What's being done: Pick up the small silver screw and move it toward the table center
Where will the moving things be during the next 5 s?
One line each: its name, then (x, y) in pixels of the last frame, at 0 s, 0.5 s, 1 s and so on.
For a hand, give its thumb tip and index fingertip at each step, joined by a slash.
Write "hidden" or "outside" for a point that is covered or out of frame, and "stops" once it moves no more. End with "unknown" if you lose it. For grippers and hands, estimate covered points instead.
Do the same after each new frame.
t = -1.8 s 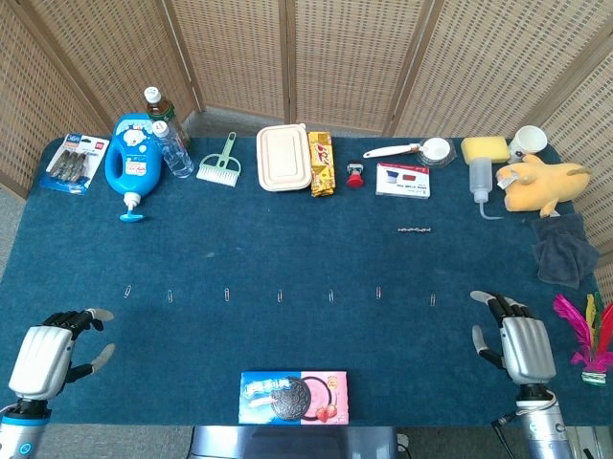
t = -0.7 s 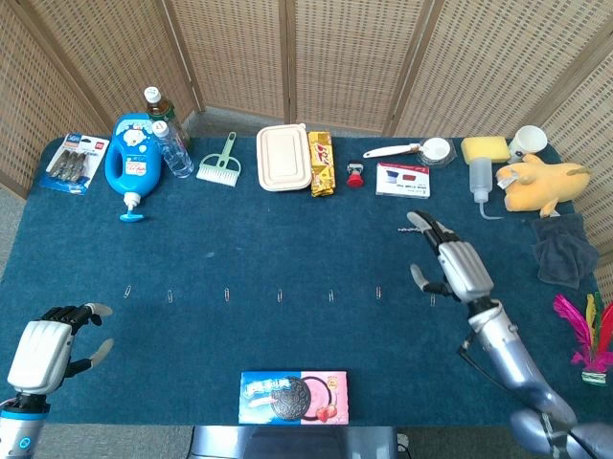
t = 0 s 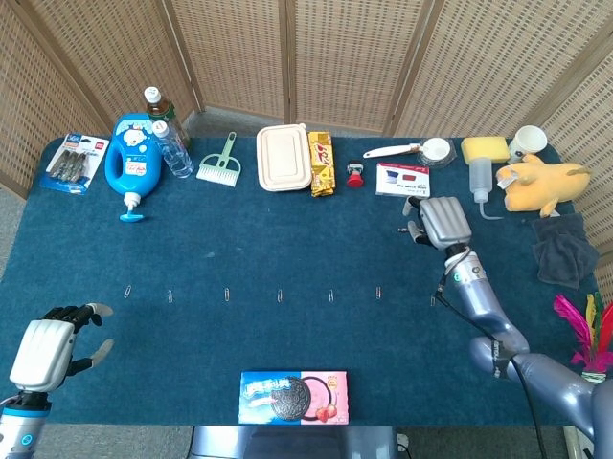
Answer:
right robot hand: (410, 223)/(404, 213) (408, 225)/(402, 213) (407, 229)/(401, 211) (409, 232)/(402, 209) (412, 234)/(407, 217) (413, 234)/(409, 223) (412, 235)/(408, 225) stops

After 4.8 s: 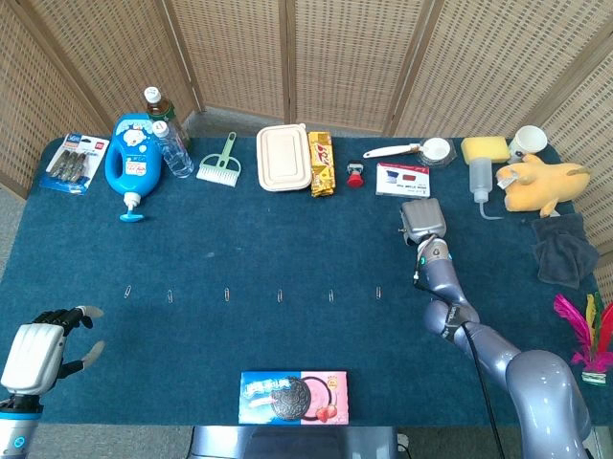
small silver screw: (415, 229) (415, 229) (407, 231) (401, 254) (388, 279) (376, 285) (368, 285) (365, 283) (365, 285) (368, 284) (369, 268)
silver paper clip: (378, 293) (378, 293) (378, 293) (378, 293) (378, 293) (378, 293) (378, 293) (378, 293) (378, 293) (377, 292) (375, 278)
right robot hand: (406, 234)/(405, 227) (406, 234)/(405, 227) (398, 234)/(398, 227) (394, 255)/(394, 249) (382, 280)/(382, 272) (370, 285)/(370, 278) (362, 285)/(362, 278) (359, 283)/(359, 276) (359, 285)/(359, 279) (362, 284)/(363, 278) (364, 267)/(364, 260)

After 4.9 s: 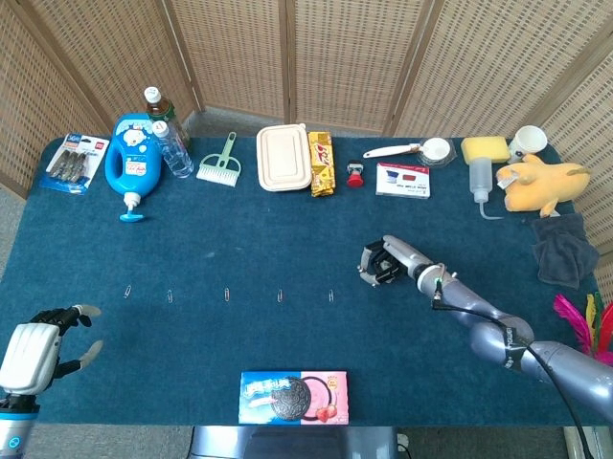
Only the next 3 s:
small silver screw: (367, 274) (375, 241) (388, 212) (383, 248) (380, 270) stops
silver paper clip: (374, 284) (378, 252) (386, 224) (386, 243) (386, 254) stops
left robot hand: (101, 341)/(100, 313) (100, 342)/(100, 314) (100, 342)/(100, 314) (98, 344)/(97, 314) (95, 344)/(93, 314) (91, 349)/(90, 317) (92, 360)/(90, 324)
right robot hand: (362, 273)/(362, 267) (372, 241)/(373, 234) (385, 212)/(386, 206) (391, 210)/(395, 180) (401, 212)/(407, 165) (423, 244)/(423, 194) (477, 292)/(478, 241)

